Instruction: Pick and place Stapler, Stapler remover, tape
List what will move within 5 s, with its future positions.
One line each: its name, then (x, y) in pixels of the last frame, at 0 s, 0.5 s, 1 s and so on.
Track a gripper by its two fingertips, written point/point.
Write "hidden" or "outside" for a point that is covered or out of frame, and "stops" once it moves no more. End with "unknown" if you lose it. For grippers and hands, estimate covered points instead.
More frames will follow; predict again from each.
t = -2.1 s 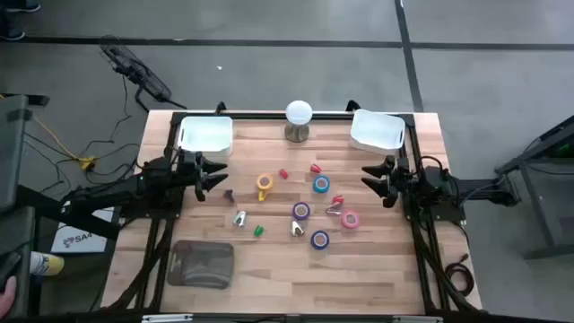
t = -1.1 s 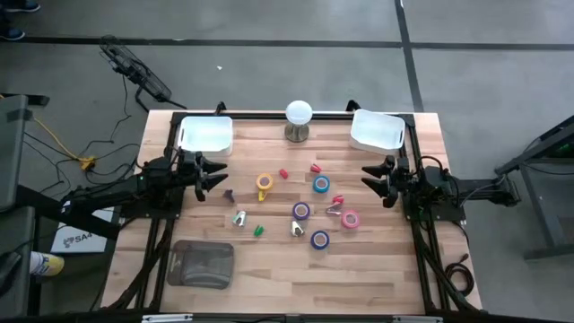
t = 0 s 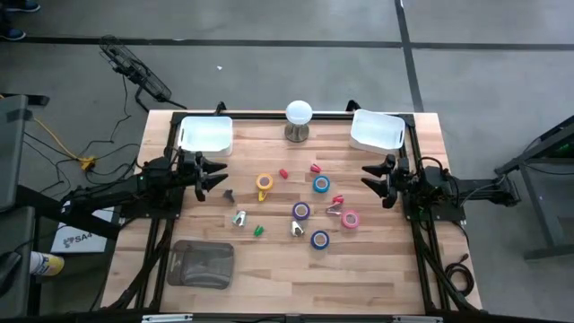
robot's right gripper: (360, 179)/(361, 169) (361, 177)/(362, 167) (360, 182)/(361, 171) (360, 173)/(363, 163) (361, 175)/(368, 170) (355, 191)/(365, 188) (358, 211)/(370, 208) (355, 218)/(368, 216) (354, 222)/(365, 221) (362, 221)/(364, 221) (357, 211)/(359, 211)

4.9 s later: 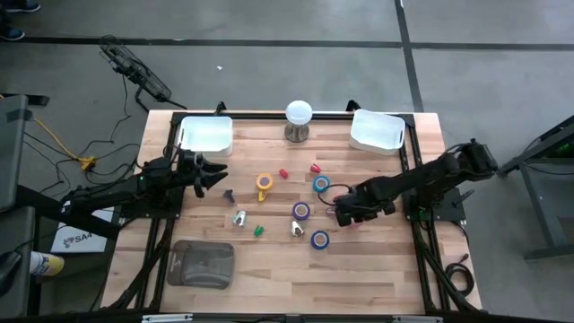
pink tape roll: (351, 219) (335, 180) (317, 150) (308, 140) (301, 140) (294, 140) (291, 137) (288, 136) (285, 141) (261, 163) (236, 208)
robot's left gripper: (227, 168)/(228, 174) (226, 167)/(223, 172) (234, 161)/(231, 167) (267, 145)/(266, 156) (291, 141)/(289, 153) (291, 140)/(290, 151) (291, 140)/(290, 150) (290, 146)/(290, 148) (288, 148)/(288, 150) (257, 172)/(257, 174) (230, 218)/(230, 220)
robot's right gripper: (360, 216)/(361, 216) (344, 177)/(345, 176) (318, 143)/(319, 142) (309, 136)/(310, 135) (300, 138)/(300, 137) (290, 137)/(290, 136) (289, 132)/(290, 131) (290, 131)/(290, 130) (291, 135)/(294, 130) (306, 134)/(309, 128) (307, 136)/(310, 130)

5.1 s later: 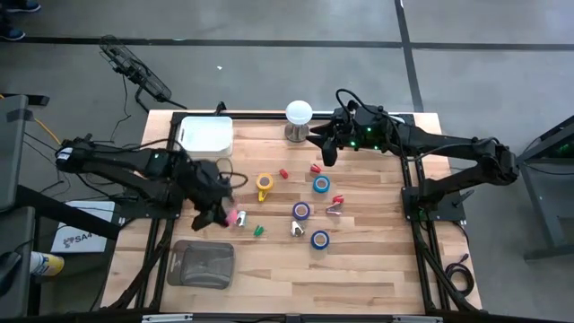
pink tape roll: (231, 217) (221, 239) hidden hidden hidden hidden (220, 261) stops
robot's left gripper: (227, 225)/(226, 226) (219, 247)/(220, 248) (214, 266)/(215, 269) (217, 265)/(217, 268) (220, 262)/(221, 272) (215, 260)/(221, 272) (225, 217)/(231, 231) (228, 205)/(235, 219) stops
robot's right gripper: (307, 137)/(310, 130) (308, 140)/(312, 134) (308, 145)/(311, 139) (309, 149)/(312, 142) (311, 152)/(314, 145) (316, 157)/(319, 151) (321, 184)/(321, 176) (332, 221)/(330, 211) (332, 247)/(327, 233) (325, 251)/(321, 238) (323, 252)/(319, 240)

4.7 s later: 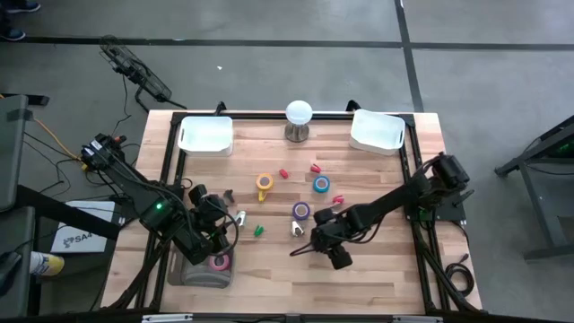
dark blue tape roll: hidden hidden hidden (320, 238) (310, 232) (297, 211) (296, 205) (296, 200) (296, 198) (297, 195) (297, 191)
robot's left gripper: (228, 207)/(234, 221) (228, 206)/(233, 220) (227, 206)/(233, 220) (227, 205)/(233, 219) (246, 197)/(252, 212) (282, 193)/(283, 210) (290, 190)/(291, 208) (292, 183)/(294, 201) (293, 175)/(296, 193) (295, 176)/(296, 186) (295, 181)/(296, 183)
robot's right gripper: (324, 252)/(319, 239) (324, 251)/(320, 240) (325, 250)/(322, 242) (325, 247)/(324, 246) (306, 242)/(305, 240) (297, 221)/(296, 218) (297, 215)/(296, 213) (297, 211)/(296, 208) (298, 209)/(297, 206) (298, 208)/(297, 205) (296, 204)/(295, 199)

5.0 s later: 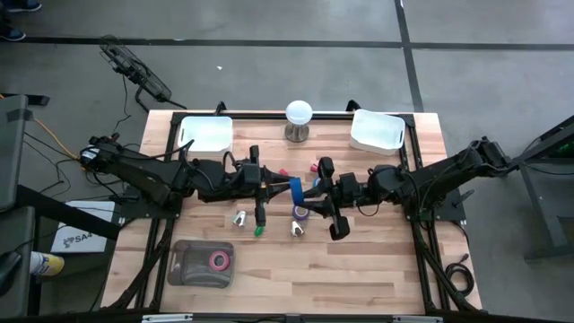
dark blue tape roll: (297, 191) (284, 191) (259, 205) (225, 228) (203, 247) (200, 258) hidden hidden hidden (197, 267) (197, 267)
robot's left gripper: (295, 181)/(296, 183) (287, 177)/(288, 179) (247, 195)/(248, 197) (214, 218)/(214, 219) (201, 246)/(201, 248) (194, 253)/(195, 254) (194, 259)/(195, 261) (191, 260)/(193, 263) (188, 260)/(192, 270) (189, 260)/(194, 269) (216, 234)/(220, 241)
robot's right gripper: (296, 204)/(295, 199) (298, 191)/(298, 181) (301, 185)/(302, 175) (300, 183)/(302, 173) (301, 178)/(303, 169) (300, 172)/(303, 163) (300, 175)/(303, 166) (301, 176)/(304, 167) (302, 174)/(305, 166) (323, 161)/(330, 152) (322, 166)/(332, 158)

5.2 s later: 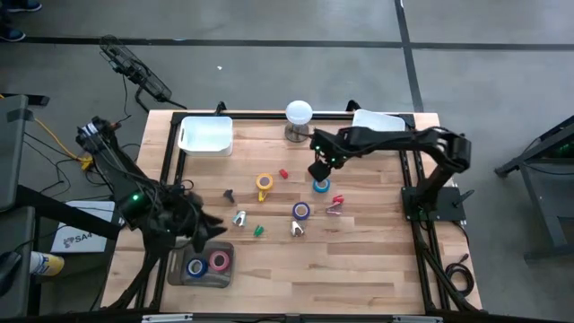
light blue tape roll: (321, 184) (321, 184) (321, 184) (324, 185) (327, 185) (327, 182) (311, 169) (300, 167) (293, 169) (288, 166) (287, 163)
robot's left gripper: (225, 219)/(229, 227) (246, 178)/(252, 186) (255, 154)/(261, 165) (263, 158)/(268, 170) (263, 158)/(268, 170) (264, 162)/(269, 173) (271, 172)/(274, 184) (277, 170)/(279, 182) stops
robot's right gripper: (322, 170)/(332, 163) (325, 175)/(335, 167) (324, 178)/(334, 170) (328, 187)/(338, 181) (332, 186)/(337, 182) (332, 183)/(334, 182) (309, 165)/(310, 164) (296, 162)/(296, 160) (289, 162)/(289, 160) (284, 160)/(284, 158) (283, 154)/(284, 152)

